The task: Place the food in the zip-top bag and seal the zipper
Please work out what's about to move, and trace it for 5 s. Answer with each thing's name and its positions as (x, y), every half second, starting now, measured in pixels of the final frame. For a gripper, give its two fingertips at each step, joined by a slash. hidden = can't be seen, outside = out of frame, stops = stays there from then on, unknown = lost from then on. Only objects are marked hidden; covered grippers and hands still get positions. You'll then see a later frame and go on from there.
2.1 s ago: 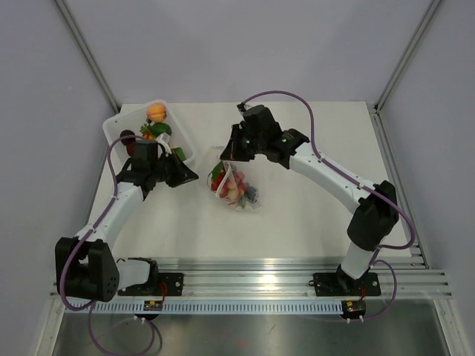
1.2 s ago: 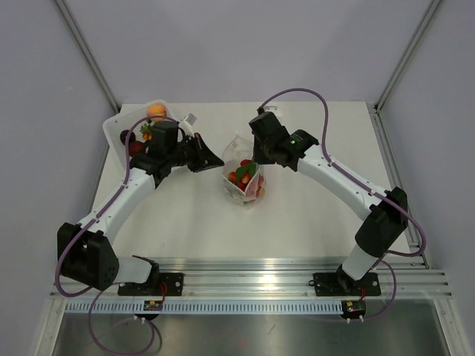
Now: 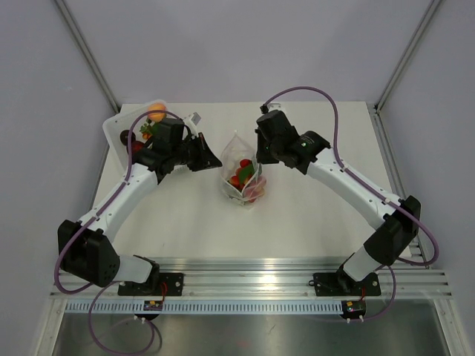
clear zip-top bag: (243, 171) (242, 165) (242, 159) (242, 159) (235, 165) (234, 165) (233, 165) stops
robot's left gripper: (221, 163)/(221, 163) (221, 163)/(221, 163) (222, 158)/(222, 158) (220, 150)/(222, 150) (167, 132)/(189, 124) (131, 152)/(152, 138) (138, 152)/(159, 141) (142, 149)/(164, 143) (145, 148)/(166, 144) (152, 150)/(168, 148) (148, 141)/(165, 136)
robot's right gripper: (258, 156)/(260, 156) (254, 158)/(260, 157) (258, 154)/(258, 154) (253, 149)/(253, 149) (244, 151)/(244, 151) (238, 153)/(238, 153) (237, 154)/(237, 154) (236, 156)/(236, 156) (235, 156)/(235, 156) (235, 158)/(235, 158) (230, 155)/(230, 155)

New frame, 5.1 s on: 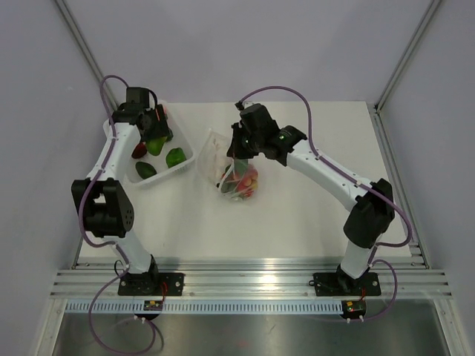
orange-green mango: (157, 142) (182, 133) (214, 151) (216, 165) (215, 173) stops
round green lime: (163, 134) hidden hidden hidden (158, 144) (158, 143) (158, 142) (158, 143) (156, 143) stops
orange peach: (158, 113) hidden (158, 124) hidden (160, 125) stops
robot's left gripper: (147, 139)/(165, 134) (170, 129)/(187, 126) (204, 159)/(219, 153) (209, 162)/(228, 154) (199, 157)/(221, 151) (143, 140)/(165, 128) (139, 152)/(157, 140) (149, 160)/(161, 141) (152, 157)/(160, 137) (150, 150)/(156, 133) (150, 152)/(158, 136)

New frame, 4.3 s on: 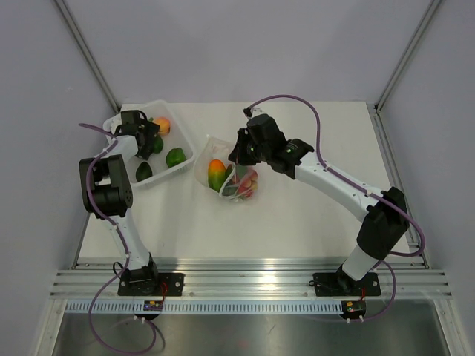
robot's left gripper: (150, 152)/(157, 132) (149, 152)/(158, 136) (151, 150)/(158, 138) (149, 156)/(158, 144) (148, 152)/(158, 141) (150, 155)/(162, 145) (148, 151)/(161, 142) (152, 154)/(164, 145) (152, 156)/(163, 147) (147, 161)/(165, 148) (147, 148)/(163, 136)

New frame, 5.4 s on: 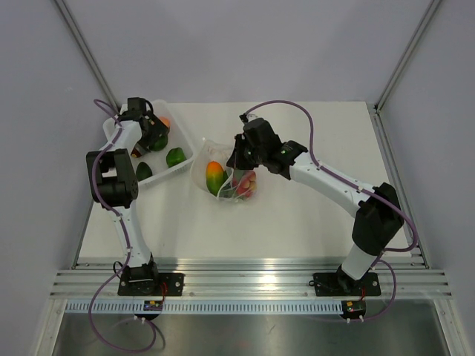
round green lime: (157, 141) (158, 141) (159, 141) (159, 142) (157, 143) (158, 144) (187, 159) (208, 166) (216, 172) (220, 180) (224, 185)
robot's left gripper: (150, 151)/(165, 135) (158, 149)/(174, 135) (152, 147)/(171, 135) (146, 140)/(167, 130) (153, 146)/(167, 140) (148, 138)/(162, 129) (184, 154)/(199, 148) (204, 166)/(218, 159) (211, 167)/(225, 161) (200, 166)/(224, 161) (155, 157)/(181, 152)

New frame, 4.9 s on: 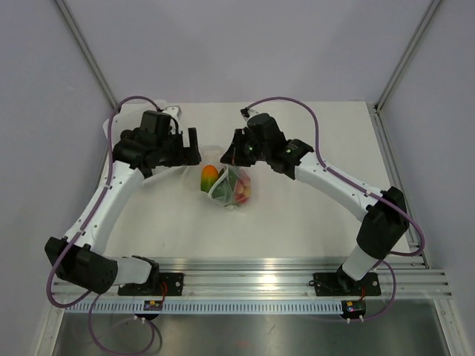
dark red apple: hidden hidden hidden (137, 148) (139, 147) (140, 143) hidden (196, 165) (211, 175) (214, 177) (218, 171)
robot's left gripper: (173, 160)/(199, 158) (135, 162)/(156, 150) (122, 140)/(142, 128) (127, 153)/(147, 143) (135, 155)/(148, 148) (136, 146)/(151, 138) (162, 148)/(180, 143) (188, 176)/(205, 177) (198, 174)/(220, 175) (177, 170)/(194, 168) (195, 184)/(195, 184)

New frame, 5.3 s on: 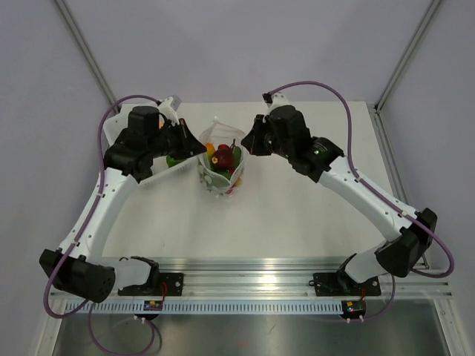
clear zip-top bag: (222, 159) (234, 169) (231, 170) stops
orange-green mango: (211, 156) (224, 172) (220, 173) stops
round green lime: (225, 171) (236, 185) stops
dark red apple: (223, 159) (237, 171) stops
robot's left gripper: (206, 149)/(206, 149) (204, 162)/(219, 158) (144, 135)/(164, 124) (126, 138)/(145, 124) (118, 136)/(133, 122) (116, 139)/(133, 127) (121, 145)/(136, 135) (125, 142)/(141, 132) (124, 143)/(138, 134) (124, 141)/(135, 134) (132, 130)/(146, 123)
robot's right gripper: (243, 142)/(243, 142) (247, 158)/(247, 158) (239, 155)/(239, 155) (237, 155)/(237, 155) stops

